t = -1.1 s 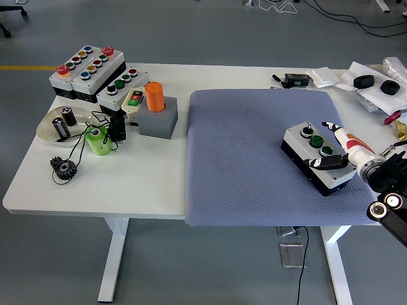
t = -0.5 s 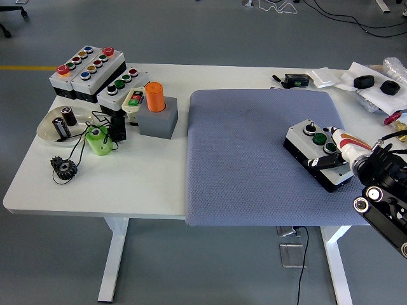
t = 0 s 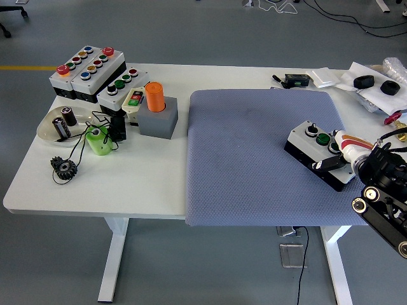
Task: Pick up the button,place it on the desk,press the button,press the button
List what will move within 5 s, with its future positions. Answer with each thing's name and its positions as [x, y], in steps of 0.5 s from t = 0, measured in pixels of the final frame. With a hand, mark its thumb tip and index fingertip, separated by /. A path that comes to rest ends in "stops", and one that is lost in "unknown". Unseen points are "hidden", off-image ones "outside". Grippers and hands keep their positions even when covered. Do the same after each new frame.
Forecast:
white and black push-button box: [322, 155] [306, 142] [283, 148] [270, 165] [274, 164] stops
white and black robot hand: [310, 166]/[329, 133] [295, 157]/[309, 119] [276, 166]/[279, 125] [266, 185]/[256, 144] [270, 184]/[259, 143] [275, 174]/[262, 128] [283, 153]/[275, 102] [285, 148]/[287, 126] [291, 155]/[293, 144] [294, 161]/[298, 150] [295, 164]/[299, 152]

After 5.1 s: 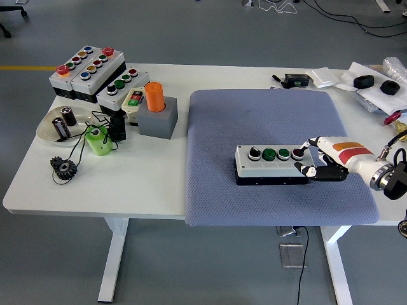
white and black robot hand: [295, 164]/[300, 152] [284, 155]/[286, 146] [279, 163]/[284, 152] [288, 145]/[290, 137] [314, 121]/[310, 105] [354, 105]/[340, 85] [380, 91]/[362, 83] [381, 91]/[364, 88] [374, 93]/[360, 93] [375, 96]/[359, 95] [381, 99]/[365, 98]

